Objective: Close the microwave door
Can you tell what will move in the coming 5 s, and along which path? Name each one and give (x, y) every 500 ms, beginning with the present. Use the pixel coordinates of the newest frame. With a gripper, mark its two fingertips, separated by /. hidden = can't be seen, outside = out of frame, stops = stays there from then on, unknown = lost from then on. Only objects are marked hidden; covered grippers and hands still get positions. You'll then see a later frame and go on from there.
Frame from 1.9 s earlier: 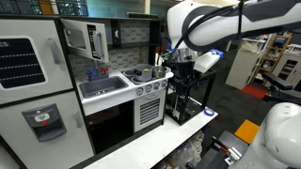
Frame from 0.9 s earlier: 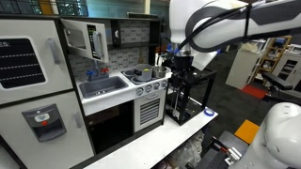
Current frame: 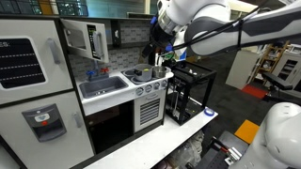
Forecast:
gray toy microwave door: (85, 39) (85, 39) (85, 39) (85, 39) (85, 39) (85, 39) (85, 39) (85, 39) (86, 39) (89, 38) (91, 38)
black robot gripper: (143, 57)/(142, 54) (130, 50)/(131, 46) (121, 56)/(123, 44) (129, 62)/(125, 50) (130, 62)/(126, 50) (129, 61)/(125, 50) (116, 54)/(114, 43) (97, 51)/(96, 41) (89, 53)/(91, 41) (92, 54)/(95, 44) (99, 54)/(102, 45)

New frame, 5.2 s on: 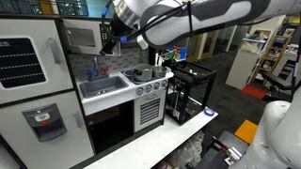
black robot gripper: (102, 54)/(105, 46) (114, 52)/(115, 44) (120, 50)/(120, 43) (119, 52)/(119, 45) (114, 59)/(114, 51) (96, 53)/(98, 45) (99, 59)/(100, 51) (107, 62)/(107, 53) (114, 59)/(113, 51) (112, 58)/(112, 50) (106, 58)/(106, 50)

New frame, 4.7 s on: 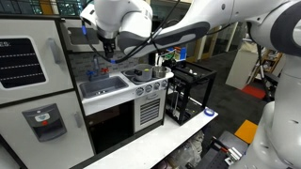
black robot gripper: (109, 57)/(109, 49) (103, 59)/(103, 51) (103, 59)/(103, 51) (104, 52)/(104, 44) (106, 49)/(106, 41) (111, 51)/(111, 43) (115, 52)/(114, 45) (115, 51)/(114, 44) (110, 51)/(110, 45) (98, 53)/(99, 45) (86, 54)/(88, 45)

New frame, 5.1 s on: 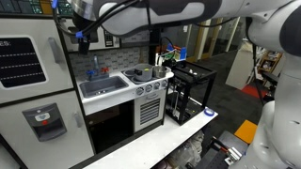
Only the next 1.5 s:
black robot gripper: (83, 54)/(86, 45) (88, 69)/(91, 57) (121, 83)/(121, 70) (155, 87)/(151, 75)

